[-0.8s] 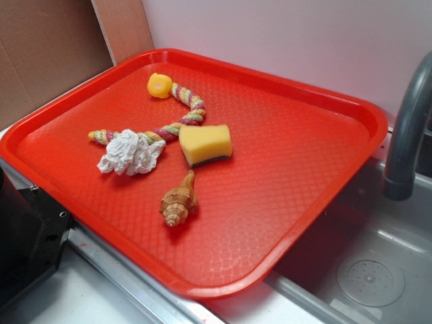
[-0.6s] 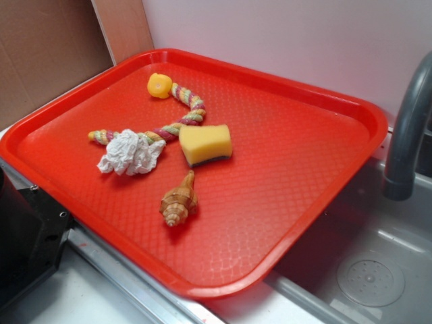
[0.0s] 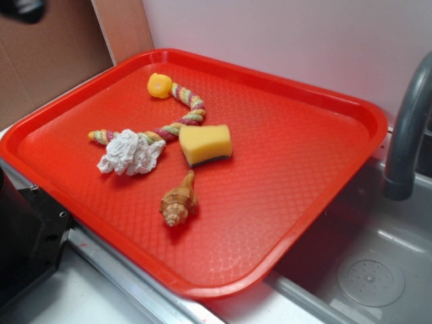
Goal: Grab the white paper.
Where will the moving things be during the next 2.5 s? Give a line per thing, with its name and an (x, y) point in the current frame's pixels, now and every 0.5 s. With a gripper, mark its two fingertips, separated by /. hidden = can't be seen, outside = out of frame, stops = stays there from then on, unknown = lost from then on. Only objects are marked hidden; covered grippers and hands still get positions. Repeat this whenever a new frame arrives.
robot's right gripper: outside/(25, 9) outside/(31, 77) (52, 95)/(99, 108) (102, 127)/(145, 143) (129, 158)/(162, 173) (137, 159)/(154, 167)

